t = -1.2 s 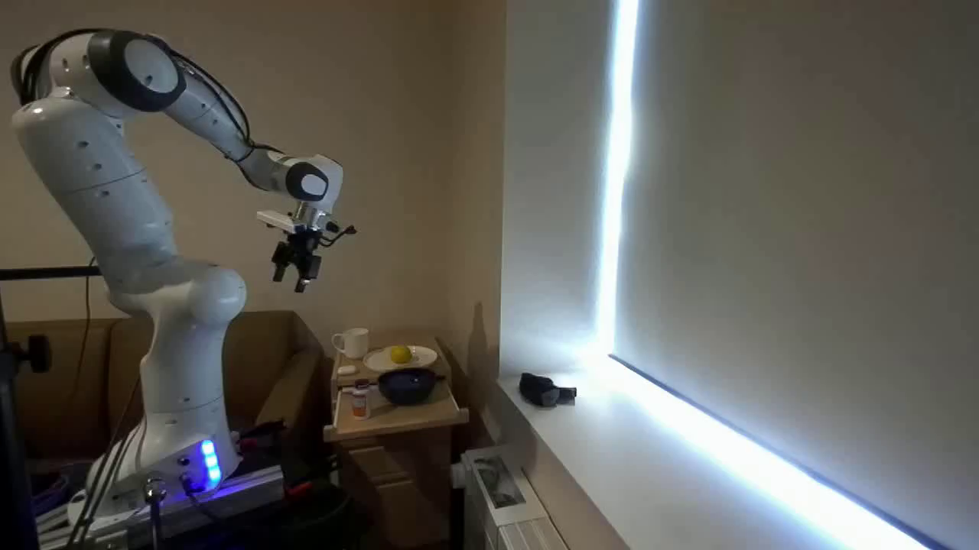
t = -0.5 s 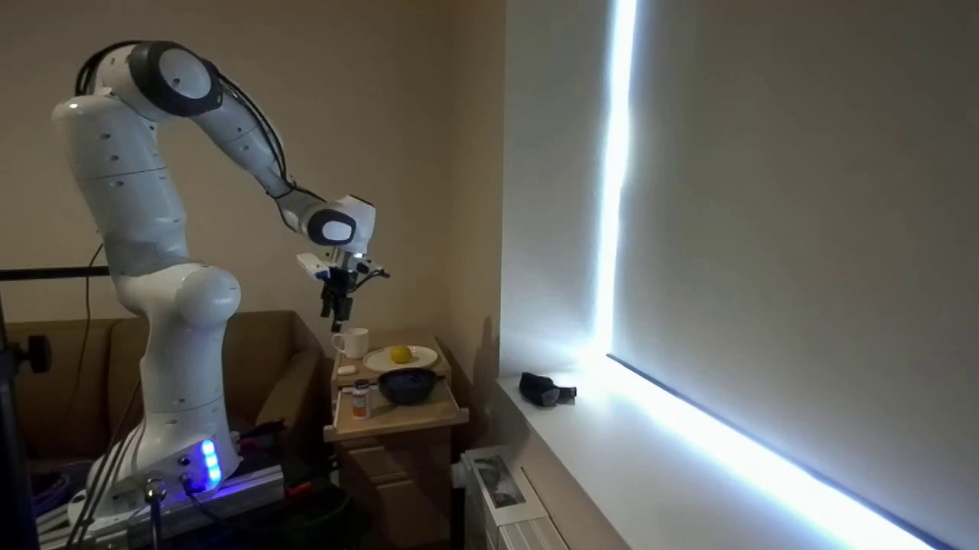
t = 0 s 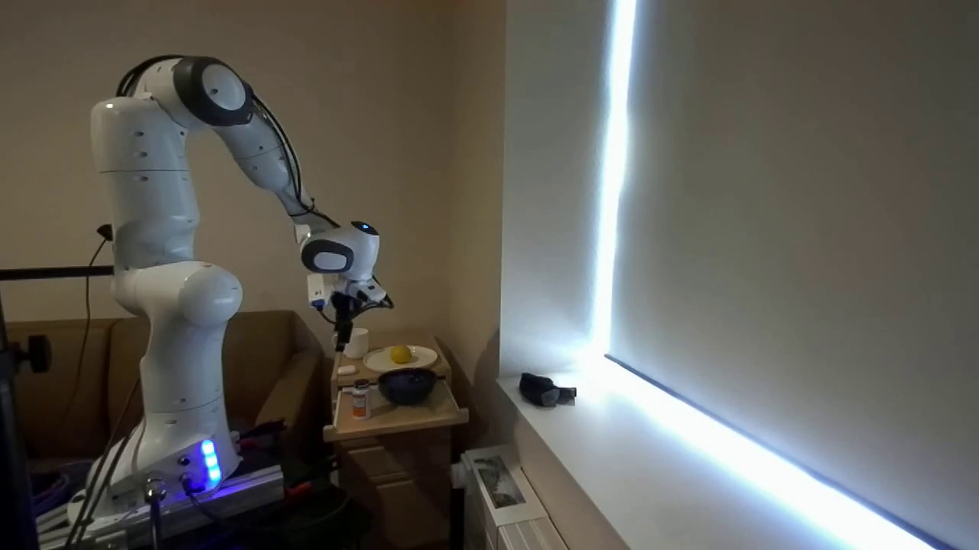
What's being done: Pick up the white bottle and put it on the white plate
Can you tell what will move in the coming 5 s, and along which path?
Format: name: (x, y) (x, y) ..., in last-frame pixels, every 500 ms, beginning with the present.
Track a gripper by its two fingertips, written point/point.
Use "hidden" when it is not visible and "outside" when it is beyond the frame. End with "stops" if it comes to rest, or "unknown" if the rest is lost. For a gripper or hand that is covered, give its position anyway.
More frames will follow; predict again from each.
white bottle with orange label: (361, 400) (361, 400) (361, 400) (361, 400) (361, 400) (361, 400) (361, 400) (361, 400) (352, 363) (349, 341) (349, 325)
gripper: (341, 350)/(338, 332) (347, 367)/(343, 353) (353, 371)/(347, 358) (362, 383)/(358, 368) (362, 388)/(358, 373) (363, 393)/(359, 378) (363, 394)/(360, 382) (363, 393)/(361, 385) (356, 360)/(351, 352) (329, 310)/(323, 301) (356, 319)/(349, 312)

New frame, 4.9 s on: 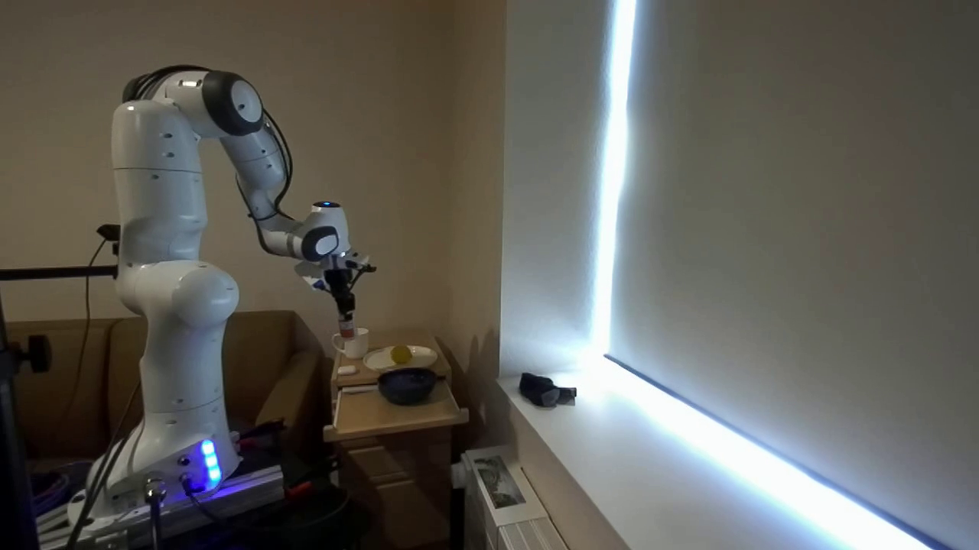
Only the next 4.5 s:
white bottle with orange label: (347, 325) (359, 322) (365, 328) (367, 332) (370, 338) (375, 340) (379, 343) stops
gripper: (350, 318)/(343, 311) (365, 312)/(359, 307) (368, 323)/(364, 317) (367, 325)/(365, 319) (374, 332)/(371, 327) (376, 331)/(374, 326) (381, 336)/(379, 330) (383, 343)/(382, 337) (383, 343)/(381, 336) (383, 333)/(382, 324)

